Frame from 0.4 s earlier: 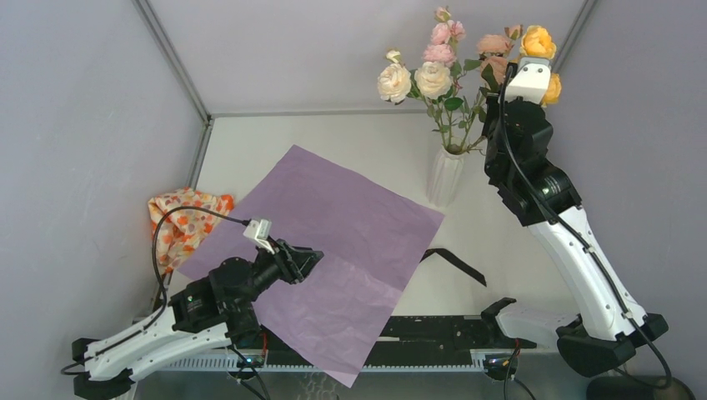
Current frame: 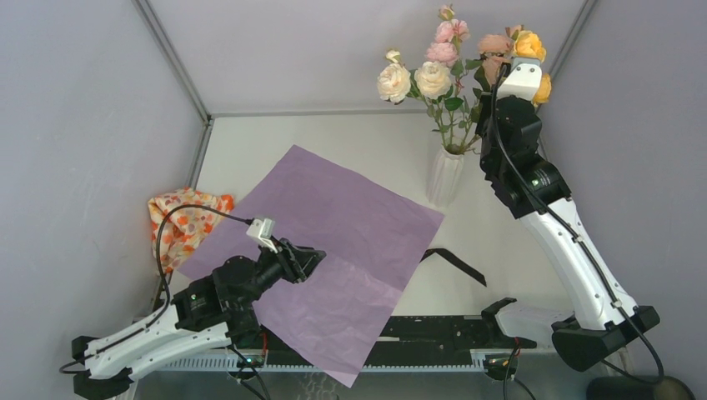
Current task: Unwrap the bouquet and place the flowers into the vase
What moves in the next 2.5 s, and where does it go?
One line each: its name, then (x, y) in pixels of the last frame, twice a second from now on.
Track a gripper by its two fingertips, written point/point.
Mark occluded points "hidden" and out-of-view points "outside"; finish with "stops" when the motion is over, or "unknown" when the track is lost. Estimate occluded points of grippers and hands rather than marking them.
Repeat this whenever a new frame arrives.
yellow rose stem: (513, 93) (498, 104) (487, 116) (490, 132) (494, 148) (497, 161)
robot's right gripper: (497, 103)/(500, 103) (473, 101)/(509, 106) (498, 101)/(542, 109) (545, 136)/(580, 141) (520, 161)/(552, 167) (514, 173)/(543, 173)

